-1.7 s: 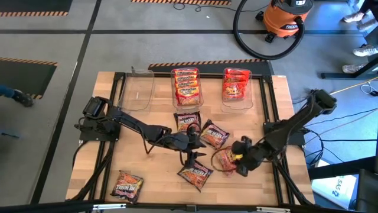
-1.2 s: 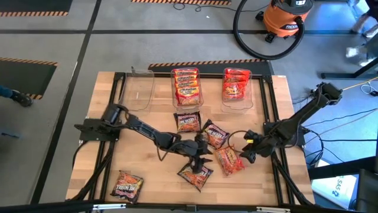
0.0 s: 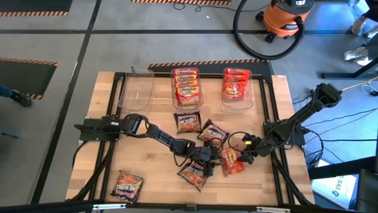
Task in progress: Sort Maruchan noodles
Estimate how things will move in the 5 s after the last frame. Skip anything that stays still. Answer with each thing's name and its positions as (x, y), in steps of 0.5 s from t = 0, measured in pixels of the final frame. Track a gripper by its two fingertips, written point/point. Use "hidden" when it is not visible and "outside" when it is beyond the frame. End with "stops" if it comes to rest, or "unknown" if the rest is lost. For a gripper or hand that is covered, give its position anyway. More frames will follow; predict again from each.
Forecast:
red noodle packet: (232, 161) (232, 160) (232, 159) (232, 157) (231, 158) (233, 149) (230, 119) (230, 99) (237, 92) (239, 93) (237, 96)
robot's left gripper: (220, 158)/(220, 164) (220, 156)/(220, 162) (221, 156)/(221, 162) (222, 154)/(222, 160) (220, 154)/(220, 161) (210, 151)/(208, 158) (197, 147)/(195, 154) (187, 129)/(186, 135) stops
robot's right gripper: (237, 160)/(241, 154) (235, 160)/(239, 154) (229, 160)/(232, 155) (229, 160)/(231, 156) (230, 162)/(230, 159) (231, 156)/(232, 151) (231, 125)/(232, 121) (233, 85)/(235, 81) (241, 88)/(242, 84) (239, 101)/(239, 97) (236, 102)/(236, 97)

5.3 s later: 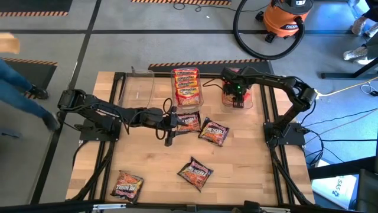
black fire noodle packet: (214, 131) (214, 131) (214, 131) (214, 131) (214, 131) (213, 136) (213, 141) (213, 140) stops
robot's left gripper: (188, 126)/(188, 133) (188, 127)/(187, 133) (188, 122)/(188, 129) (188, 122)/(189, 128) (191, 130)/(192, 136) (196, 144)/(196, 149) (202, 145)/(202, 151) (207, 145)/(207, 151) stops
robot's right gripper: (237, 101)/(238, 94) (239, 98)/(241, 91) (239, 98)/(242, 91) (223, 114)/(225, 107) (217, 132)/(218, 124) (215, 146)/(216, 140) (219, 149)/(220, 142) (222, 142)/(224, 138) (217, 142)/(220, 136) (212, 143)/(215, 137) (211, 142)/(212, 139)

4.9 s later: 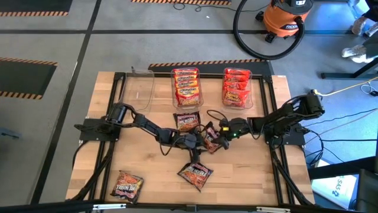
black fire noodle packet: (212, 138) (209, 138) (206, 139) (204, 139) (202, 139) (202, 139) (201, 138) (193, 132) (186, 127) (180, 126) (182, 115)
robot's left gripper: (206, 145)/(207, 151) (201, 145)/(201, 151) (205, 137)/(205, 144) (208, 126)/(209, 136) (211, 130)/(211, 140) (206, 136)/(206, 145) (206, 138)/(206, 142) (194, 133)/(194, 137) (183, 129)/(183, 134) (177, 123)/(177, 127) (179, 111)/(180, 115)
robot's right gripper: (211, 142)/(212, 138) (210, 140)/(210, 138) (205, 144)/(205, 140) (205, 144)/(205, 140) (205, 144)/(205, 140) (205, 144)/(205, 140) (205, 146)/(205, 140) (213, 146)/(211, 137) (213, 141)/(212, 132) (202, 128)/(205, 117) (184, 120)/(187, 108)

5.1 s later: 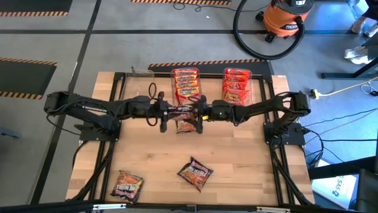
black fire noodle packet: (182, 112) (182, 113) (181, 113) (182, 115) (182, 115) (177, 112) (155, 93) (144, 76) (145, 76) (146, 77) (148, 80)
robot's left gripper: (180, 110)/(181, 114) (181, 108)/(182, 112) (175, 106)/(176, 115) (179, 108)/(180, 118) (181, 115)/(182, 122) (179, 116)/(179, 119) (152, 91)/(153, 94) (137, 76)/(138, 79) (142, 76)/(142, 79) (143, 77)/(144, 80) (146, 79)/(147, 81)
robot's right gripper: (183, 120)/(186, 107) (182, 116)/(183, 110) (184, 118)/(184, 114) (183, 121)/(184, 117) (183, 121)/(184, 117) (187, 128)/(186, 120) (195, 126)/(195, 115) (194, 128)/(194, 117) stops

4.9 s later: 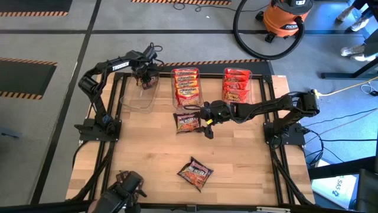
black fire noodle packet: (188, 122) (188, 122) (188, 122) (188, 122) (188, 122) (188, 122) (188, 122) (188, 123) (188, 126) (189, 137) (190, 139)
robot's left gripper: (146, 79)/(147, 82) (146, 77)/(147, 80) (145, 73)/(147, 78) (145, 69)/(146, 74) (145, 69)/(147, 73) (147, 66)/(149, 71) (160, 75)/(162, 80) (169, 112)/(171, 117) (170, 123)/(172, 129) (175, 127)/(176, 133) (181, 140)/(182, 145)
robot's right gripper: (194, 129)/(194, 118) (194, 130)/(194, 119) (193, 130)/(193, 119) (193, 130)/(193, 119) (193, 130)/(193, 119) (193, 130)/(193, 119) (193, 130)/(194, 119) (195, 133)/(196, 123) (191, 143)/(191, 133) (198, 147)/(197, 136) (202, 139)/(205, 133)

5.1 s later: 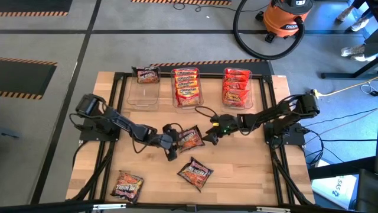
black fire noodle packet: (190, 139) (191, 138) (189, 137) (188, 135) (188, 135) (187, 134) (186, 133) (184, 132) (182, 130) stops
robot's left gripper: (181, 141)/(182, 146) (182, 141)/(183, 146) (182, 140)/(183, 146) (183, 139)/(184, 145) (183, 139)/(184, 145) (183, 139)/(184, 144) (176, 126)/(178, 133) (178, 125)/(180, 135) (182, 129)/(184, 138) (182, 131)/(183, 136) (181, 129)/(182, 135)
robot's right gripper: (202, 139)/(206, 133) (198, 141)/(202, 136) (193, 141)/(197, 138) (190, 140)/(193, 136) (187, 141)/(190, 137) (188, 140)/(189, 137) (188, 138)/(188, 135) (184, 138)/(184, 134) (180, 137)/(180, 133) (180, 138)/(180, 134) (183, 143)/(181, 132)

